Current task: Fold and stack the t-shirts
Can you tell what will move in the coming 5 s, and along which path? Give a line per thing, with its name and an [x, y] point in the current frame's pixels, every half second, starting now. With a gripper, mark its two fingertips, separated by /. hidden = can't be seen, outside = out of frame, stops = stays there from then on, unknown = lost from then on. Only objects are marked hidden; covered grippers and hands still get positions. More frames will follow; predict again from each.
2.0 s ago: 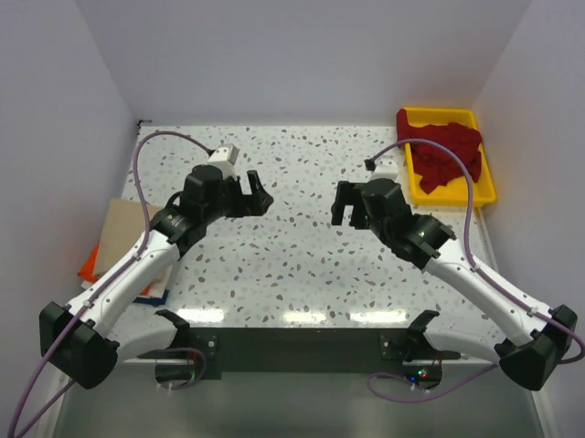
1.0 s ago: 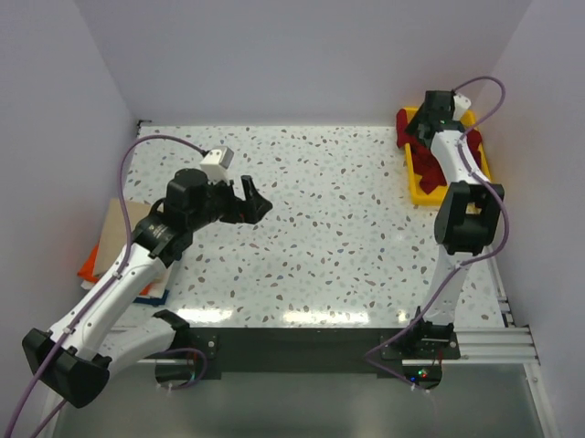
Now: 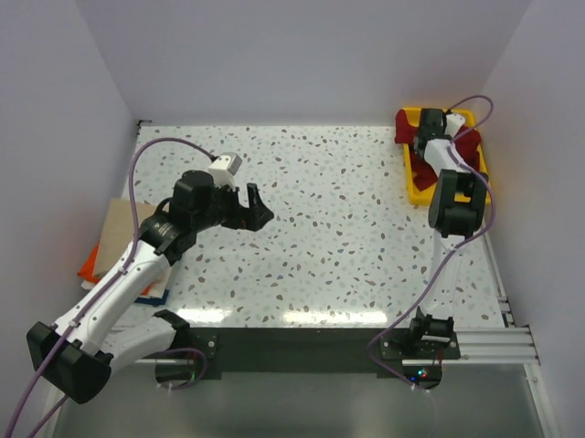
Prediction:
dark red t-shirt: [441, 151] [442, 151] [399, 112] [362, 132] [342, 165] [322, 198] [317, 203] [316, 203] [327, 201] [339, 200] [332, 198]
robot's left gripper: [245, 209]/[272, 214] [248, 209]/[275, 215] [248, 207]/[275, 211] [249, 203]/[276, 205] [240, 255]/[264, 253] [251, 254]/[271, 252] [261, 243]/[265, 243] [266, 220]/[268, 220] [269, 250]/[293, 256] [286, 241]/[286, 241] [275, 201]/[275, 201]
robot's right gripper: [432, 156]/[432, 156] [452, 122]/[452, 122] [407, 75]/[407, 75] [356, 65]/[389, 75] [348, 206]/[371, 211] [372, 220]/[394, 228] [376, 226]/[378, 227] [388, 181]/[388, 181] [402, 139]/[402, 139] [406, 134]/[406, 134] [418, 128]/[418, 128]

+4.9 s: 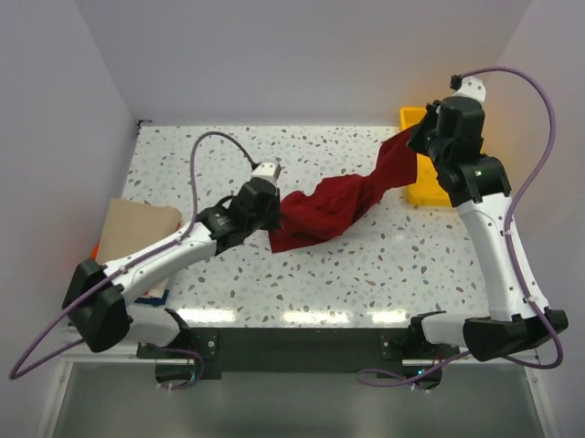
dark red t-shirt: [342, 198] [292, 197] [281, 203] [281, 203] [281, 203] [299, 199] [281, 176] [317, 177] [296, 178] [276, 66] [292, 141]
robot's left gripper: [281, 214]/[281, 214] [217, 134]/[217, 134] [208, 184]/[222, 176] [215, 248]/[229, 240] [223, 245]/[229, 242] [218, 191]/[218, 191] [151, 108]/[151, 108] [131, 79]/[131, 79] [194, 55]/[194, 55] [121, 8]/[121, 8] [183, 160]/[183, 160]
robot's right gripper: [416, 129]/[416, 129] [419, 120]/[419, 120] [376, 234]/[376, 234] [369, 231]/[369, 231] [368, 230]/[368, 230] [373, 206]/[373, 206] [433, 115]/[433, 115] [512, 65]/[512, 65] [381, 34]/[381, 34] outside [394, 176]/[394, 176]

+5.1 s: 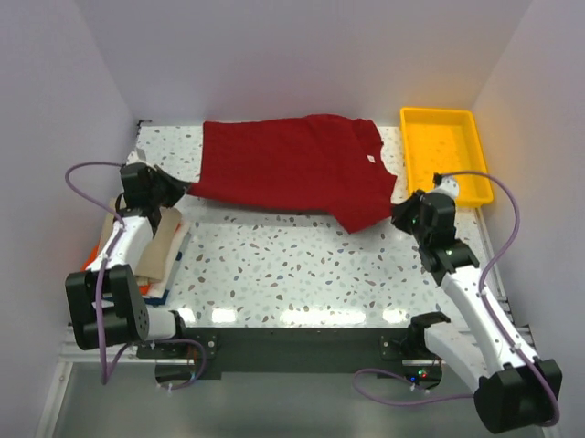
dark red t-shirt: [298, 166] [300, 192] [298, 185] [296, 178] [296, 176] [295, 174] stops
robot's left gripper: [188, 184]/[188, 184] [189, 225]/[189, 225] [197, 198]/[197, 198] [198, 195]/[198, 195] [192, 195]/[192, 195] [193, 190]/[193, 190] [194, 188]/[194, 188] [195, 189]/[195, 189] [193, 188]/[193, 188] [192, 188]/[195, 185] [194, 187]/[204, 176]
robot's right gripper: [394, 207]/[394, 207] [384, 261]/[384, 261] [378, 215]/[378, 215] [370, 183]/[370, 183] [377, 176]/[377, 176] [381, 173]/[381, 173] [378, 169]/[378, 169] [375, 161]/[375, 161] [376, 162]/[376, 162] [371, 159]/[378, 163] [368, 174]/[384, 183]

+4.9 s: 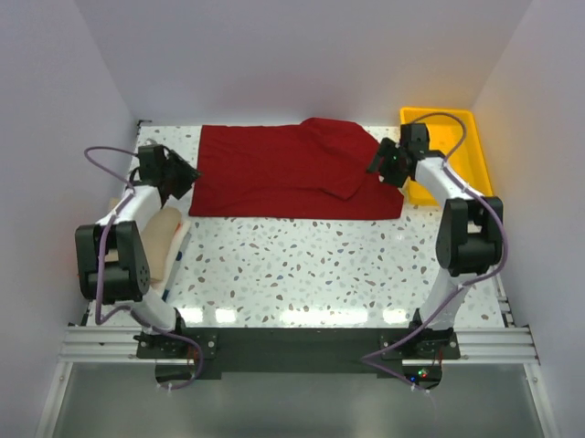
dark red t-shirt: [295, 172] [295, 172] [295, 172] [295, 172] [295, 172] [296, 173] [302, 185] [306, 200] [305, 204] stops
robot's left gripper: [192, 186]/[201, 174] [205, 219]/[213, 210] [189, 222]/[199, 211] [188, 219]/[197, 208] [193, 215]/[196, 212] [195, 212]/[195, 212] [195, 214]/[195, 214] [194, 245]/[194, 245] [186, 239]/[197, 229] [197, 230]/[209, 222] [201, 224]/[212, 216]
robot's right gripper: [367, 171]/[383, 180] [379, 209]/[393, 217] [380, 208]/[393, 217] [383, 208]/[396, 217] [382, 213]/[395, 221] [394, 212]/[394, 212] [406, 223]/[406, 223] [411, 255]/[411, 255] [403, 242]/[418, 253] [362, 239]/[373, 245] [358, 241]/[367, 247]

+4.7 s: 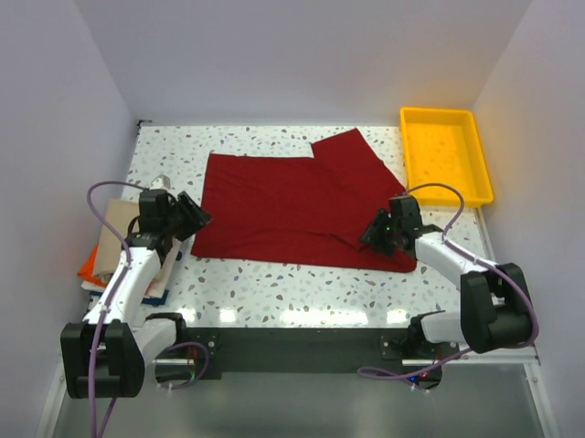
robot's left gripper: [199, 225]/[210, 217] [201, 224]/[213, 216] [202, 224]/[213, 216] [202, 224]/[213, 217] [203, 224]/[213, 217] [203, 224]/[213, 217] [203, 224]/[214, 217] [203, 224]/[214, 217] [203, 227]/[214, 219] [203, 226]/[214, 219] [202, 196]/[213, 188]
robot's right gripper: [359, 239]/[370, 246] [359, 241]/[364, 244] [357, 236]/[357, 236] [349, 222]/[350, 223] [340, 207]/[344, 210] [341, 195]/[349, 199] [356, 219]/[370, 224] [347, 215]/[362, 219] [339, 208]/[347, 210] [330, 201]/[335, 202] [330, 163]/[340, 165]

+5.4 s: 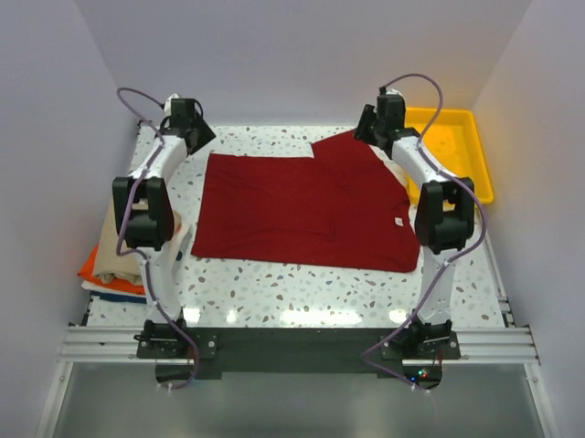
robot's left gripper: [200, 145]/[211, 137] [204, 152]/[215, 147] [211, 155]/[220, 151] [213, 152]/[217, 151] [216, 153]/[216, 153] [218, 154]/[218, 154] [218, 154]/[218, 154] [219, 154]/[219, 154] [219, 154]/[219, 154] [219, 154]/[219, 154] [218, 147]/[218, 147]
robot's right gripper: [354, 133]/[364, 136] [346, 138]/[356, 140] [354, 137]/[363, 140] [357, 141]/[367, 144] [362, 147]/[372, 151] [372, 151]/[382, 155] [378, 152]/[389, 156] [382, 155]/[390, 158] [382, 156]/[390, 158] [384, 161]/[385, 161] [388, 153]/[388, 153]

